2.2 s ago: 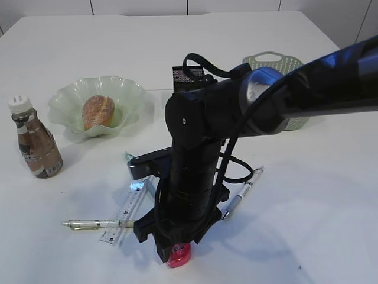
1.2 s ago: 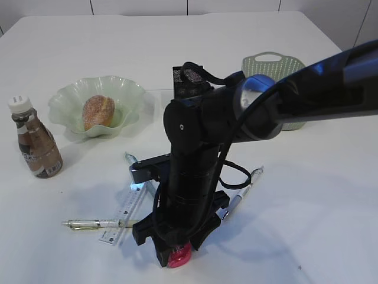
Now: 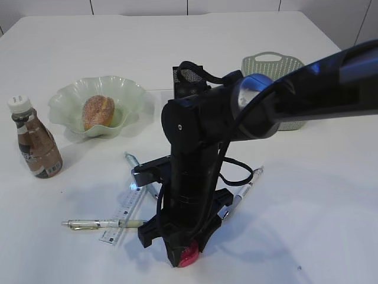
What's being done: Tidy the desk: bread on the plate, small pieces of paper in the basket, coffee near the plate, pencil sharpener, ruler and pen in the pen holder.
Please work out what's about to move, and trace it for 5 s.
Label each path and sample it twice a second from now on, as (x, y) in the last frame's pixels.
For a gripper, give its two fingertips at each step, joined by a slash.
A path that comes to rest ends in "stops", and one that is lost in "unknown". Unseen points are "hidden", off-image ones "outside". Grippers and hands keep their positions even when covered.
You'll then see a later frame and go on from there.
pink pencil sharpener: (188, 254) (187, 232) (171, 186) (172, 145) (175, 105) (183, 68) (193, 45) hidden hidden hidden hidden
robot's right gripper: (179, 258)/(200, 247) (181, 240)/(200, 228) (165, 201)/(184, 190) (154, 138)/(173, 128) (150, 109)/(170, 102) (181, 74)/(200, 69) (192, 48)/(210, 44) (185, 56)/(201, 51) (196, 47)/(212, 42) (195, 62)/(210, 58) (190, 61)/(205, 58)

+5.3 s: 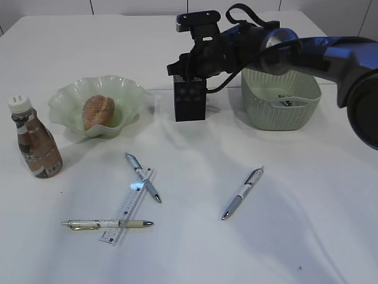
robot's right gripper: (189, 71)/(204, 68) (189, 73)/(203, 70) (188, 72)/(203, 69) (186, 65)/(202, 62) (187, 68)/(203, 66) (186, 69)/(203, 66) (186, 62)/(203, 60) (192, 45)/(211, 44) (205, 23)/(227, 23) (225, 2)/(251, 3) outside

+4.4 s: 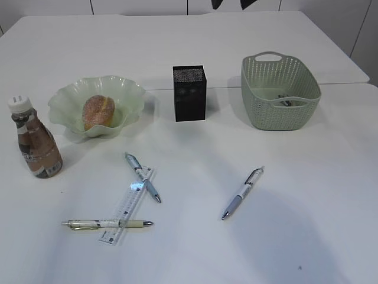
robot's left gripper: outside outside outside outside (14, 54)/(46, 54) (82, 101)/(110, 107) (91, 119)/(118, 126) (96, 130)/(123, 137) (107, 162)/(133, 168) (117, 182)/(141, 189) (116, 190)/(140, 198)
robot's right gripper: (223, 7)/(248, 8) outside outside outside outside outside (334, 4)/outside outside (358, 97)/outside (347, 104)/(370, 86) (347, 103)/(370, 85)

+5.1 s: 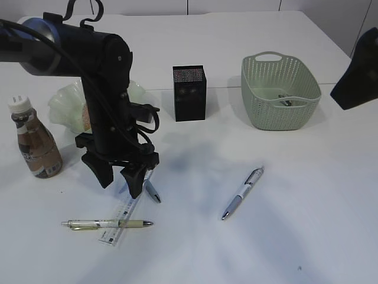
clear plastic ruler: (128, 205) (128, 205) (128, 205) (128, 205) (128, 205) (128, 205) (128, 205) (127, 205) (127, 205) (122, 205) (127, 171)
robot's left gripper: (116, 190)/(140, 198) (119, 191)/(143, 199) (124, 199)/(148, 208) (124, 204)/(148, 212) (127, 201)/(150, 209) (130, 200)/(151, 207) (132, 198)/(152, 205) (133, 201)/(150, 207) (134, 200)/(146, 204) (128, 204)/(140, 208) (144, 172)/(155, 176)

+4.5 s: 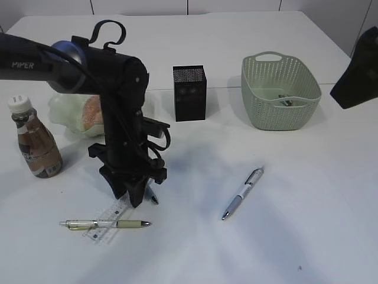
clear plastic ruler: (122, 205) (127, 169) (131, 134) (134, 83) (139, 28) (159, 12) (190, 13) (199, 22) (193, 33) (192, 43) (192, 44)
robot's left gripper: (129, 203)/(140, 207) (144, 172)/(155, 176) (144, 146)/(156, 150) (140, 80)/(154, 83) (149, 2)/(163, 4) outside outside (201, 12)/(213, 14) (193, 27)/(203, 29) (192, 39)/(202, 41) (192, 39)/(202, 41)
robot's right gripper: (347, 103)/(368, 85) (347, 103)/(368, 85) (347, 103)/(368, 85) (347, 103)/(369, 85) (347, 103)/(369, 85) (347, 103)/(369, 85) (351, 102)/(372, 84) (355, 101)/(376, 82) stops

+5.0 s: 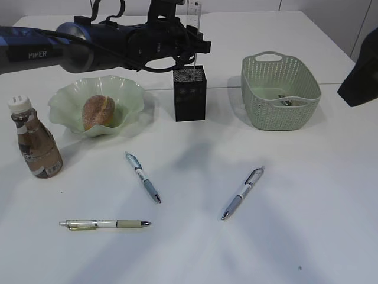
clear plastic ruler: (192, 43) (192, 51) (192, 59) (192, 67) (193, 74) (193, 80) stops
robot's left gripper: (192, 39)/(202, 41) (192, 46)/(202, 48) (192, 52)/(202, 54) (188, 51)/(206, 54) (173, 37)/(192, 40) (135, 9)/(156, 12) outside outside outside stops
robot's right gripper: (355, 101)/(376, 82) (355, 101)/(376, 82) (355, 101)/(376, 82) (355, 101)/(376, 82) (354, 101)/(375, 82) (347, 103)/(369, 85) (350, 100)/(371, 82) (368, 86)/outside outside outside outside

